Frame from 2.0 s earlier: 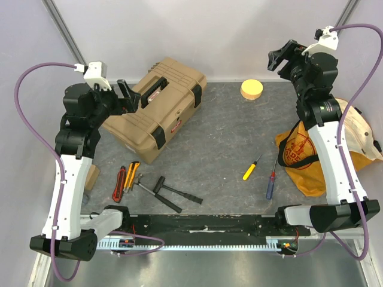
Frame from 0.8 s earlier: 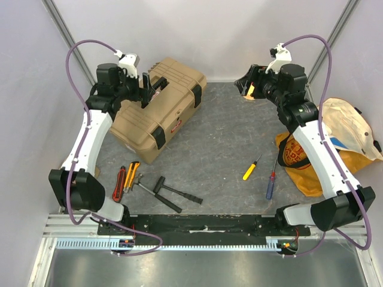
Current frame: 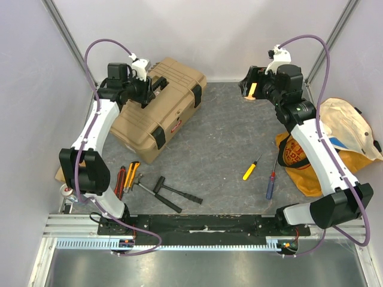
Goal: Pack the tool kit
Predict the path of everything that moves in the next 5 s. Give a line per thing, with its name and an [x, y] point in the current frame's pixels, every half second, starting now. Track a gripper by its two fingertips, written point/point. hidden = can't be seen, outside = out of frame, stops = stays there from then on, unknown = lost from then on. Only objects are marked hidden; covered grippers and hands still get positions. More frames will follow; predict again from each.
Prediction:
tan toolbox: [157, 110] [163, 111] [167, 111] [169, 109] stops
robot's left gripper: [149, 94]/[154, 96] [157, 96]/[161, 97] [166, 97]/[169, 97] [158, 89]/[174, 86] [140, 98]/[157, 95] [132, 120]/[148, 114] [130, 125]/[147, 119] [128, 100]/[145, 94] [140, 97]/[154, 90] [144, 96]/[156, 90] [145, 96]/[157, 89]
robot's right gripper: [241, 83]/[259, 83] [234, 88]/[250, 90] [218, 102]/[232, 105] [212, 111]/[225, 116] [208, 120]/[221, 126] [198, 126]/[207, 134] [204, 113]/[211, 123] [212, 90]/[215, 102] [214, 82]/[209, 94] [210, 81]/[205, 92] [209, 82]/[204, 92]

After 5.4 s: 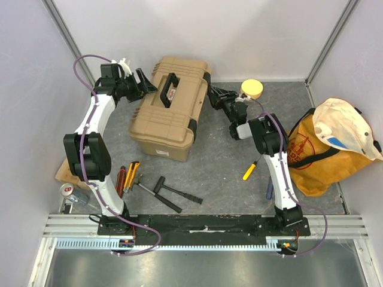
tan toolbox: [171, 109] [171, 109] [171, 109] [171, 109] [171, 109] [171, 109] [171, 109] [171, 109] [170, 109] [168, 108] [165, 103]
robot's left gripper: [145, 96]/[157, 90] [146, 96]/[157, 90] [146, 96]/[157, 90] [146, 96]/[157, 90] [145, 96]/[157, 90] [145, 96]/[157, 90] [143, 96]/[156, 90] [136, 104]/[151, 97] [134, 119]/[149, 114] [135, 118]/[149, 113] [131, 110]/[145, 105]
robot's right gripper: [210, 87]/[207, 92] [212, 87]/[213, 90] [211, 85]/[214, 91] [212, 83]/[217, 90] [208, 80]/[215, 89] [208, 80]/[217, 91] [217, 88]/[228, 100] [209, 101]/[219, 109] [199, 124]/[208, 132] [193, 122]/[197, 129] [188, 112]/[193, 119]

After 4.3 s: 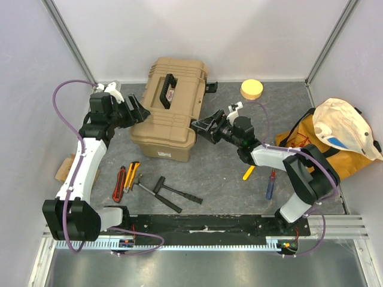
tan toolbox: [169, 109] [166, 105] [164, 102] stops
robot's left gripper: [135, 118]/[149, 113] [131, 111]/[145, 106] [130, 110]/[145, 105] [127, 121]/[143, 114] [130, 118]/[145, 112] [131, 118]/[145, 112] [131, 118]/[146, 112] [131, 118]/[146, 112] [132, 117]/[146, 112] [131, 117]/[145, 111] [133, 117]/[149, 111]
robot's right gripper: [193, 124]/[198, 132] [188, 114]/[193, 120] [191, 115]/[197, 124] [195, 117]/[196, 129] [192, 118]/[189, 132] [192, 114]/[188, 128] [192, 121]/[191, 127] [193, 116]/[192, 128] [192, 115]/[189, 130] [190, 118]/[188, 129] [192, 118]/[190, 128]

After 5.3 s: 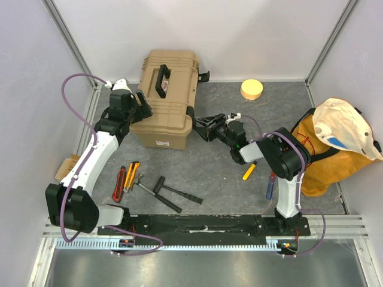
tan toolbox: [166, 100] [166, 99] [167, 99] [167, 99] [168, 99] [167, 99] [167, 98] [168, 97] [168, 96] [167, 93] [163, 93]
robot's left gripper: [135, 116]/[151, 110] [134, 115]/[150, 109] [135, 114]/[151, 108] [141, 110]/[158, 107] [151, 93]/[168, 91] [164, 86]/[168, 85] [163, 82]/[165, 82] [159, 79]/[162, 79] [156, 78]/[159, 77] [140, 73]/[142, 71] [123, 77]/[124, 75]
robot's right gripper: [194, 119]/[194, 127] [196, 121]/[197, 123] [191, 112]/[198, 116] [198, 110]/[209, 114] [203, 110]/[218, 113] [206, 105]/[222, 108] [211, 103]/[226, 107] [196, 107]/[210, 109] [189, 110]/[201, 110] [196, 108]/[203, 109] [200, 108]/[206, 110]

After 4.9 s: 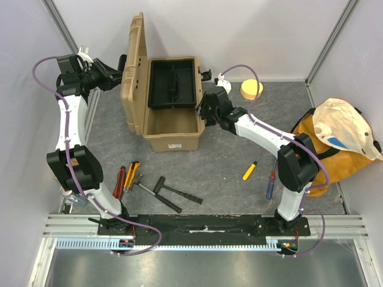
black tool tray: [172, 83] [173, 83] [175, 83] [175, 83] [175, 83] [175, 83] [175, 83] [175, 83] [176, 76] [203, 50] [249, 86]
robot's left gripper: [124, 77]/[125, 75] [117, 81]/[118, 79] [99, 88]/[102, 78] [91, 83]/[97, 73] [94, 79]/[101, 70] [97, 81]/[105, 72] [97, 83]/[105, 74] [97, 83]/[106, 74] [97, 82]/[105, 74] [97, 81]/[106, 73] [98, 79]/[107, 70]
robot's right gripper: [200, 108]/[206, 110] [201, 108]/[207, 110] [205, 106]/[214, 109] [206, 91]/[222, 95] [169, 77]/[186, 74] [169, 90]/[183, 87] [171, 90]/[181, 89] [174, 88]/[179, 87] [175, 81]/[181, 80] [199, 56]/[206, 56] [245, 92]/[251, 93]

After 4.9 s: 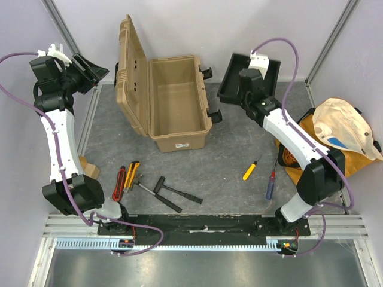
black tool tray: [249, 81] [249, 122] [248, 126] stops
black mallet: [176, 191] [176, 191] [176, 191] [176, 191] [176, 191] [176, 191] [176, 191] [176, 190] [180, 183] hidden hidden
robot's left gripper: [98, 79]/[106, 70] [98, 78]/[106, 70] [98, 78]/[106, 70] [99, 78]/[107, 69] [110, 72]/[119, 65] [120, 74]/[130, 69] [118, 79]/[130, 74] [118, 81]/[129, 76] [118, 81]/[129, 76] [117, 83]/[129, 78] [112, 86]/[124, 81]
robot's right gripper: [245, 84]/[252, 85] [248, 124]/[253, 125] [245, 130]/[251, 132] [242, 123]/[256, 127] [204, 121]/[217, 115] [174, 179]/[180, 167] [171, 189]/[177, 178] [172, 189]/[174, 184] [177, 181]/[177, 181] [181, 137]/[181, 137] [182, 84]/[182, 84]

